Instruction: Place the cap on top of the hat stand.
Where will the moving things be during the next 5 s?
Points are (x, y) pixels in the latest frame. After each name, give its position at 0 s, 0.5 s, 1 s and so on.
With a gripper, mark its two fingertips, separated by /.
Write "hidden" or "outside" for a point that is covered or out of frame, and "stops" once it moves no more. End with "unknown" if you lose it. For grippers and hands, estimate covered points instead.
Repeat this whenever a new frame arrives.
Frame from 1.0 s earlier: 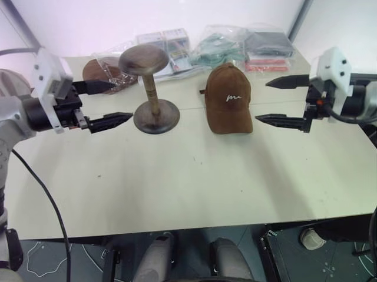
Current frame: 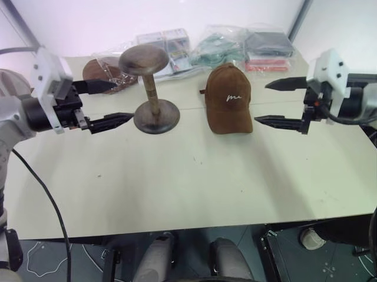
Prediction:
brown baseball cap with white lettering: (228, 99) (228, 99) (228, 99) (227, 99) (226, 101) (219, 105) (214, 104) (207, 69) (200, 35) (186, 7) (150, 28)
left gripper: (117, 85)/(134, 115) (121, 92)/(136, 121) (123, 96)/(138, 125) (121, 97)/(137, 126) (116, 97)/(134, 126) (116, 98)/(133, 127) (115, 98)/(133, 127) (120, 101)/(138, 128) (124, 104)/(143, 128) (124, 103)/(144, 124) (87, 97)/(114, 115)
right gripper: (265, 87)/(254, 119) (261, 107)/(247, 133) (261, 114)/(244, 137) (259, 117)/(242, 137) (261, 110)/(243, 130) (243, 120)/(240, 124) (241, 116)/(239, 120) (237, 87)/(235, 90) (233, 57)/(231, 60) (223, 32)/(220, 36) (187, 52)/(185, 55)

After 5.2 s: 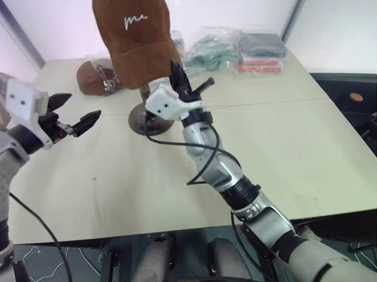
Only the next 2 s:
brown baseball cap with white lettering: (136, 36) (137, 67) (141, 88) stops
left gripper: (72, 95)/(101, 111) (64, 92)/(94, 109) (63, 90)/(93, 108) (63, 84)/(93, 104) (68, 79)/(97, 103)
right gripper: (173, 59)/(171, 63) (172, 95)/(170, 98) (172, 114)/(168, 120) (183, 113)/(171, 133) (211, 90)/(193, 113)

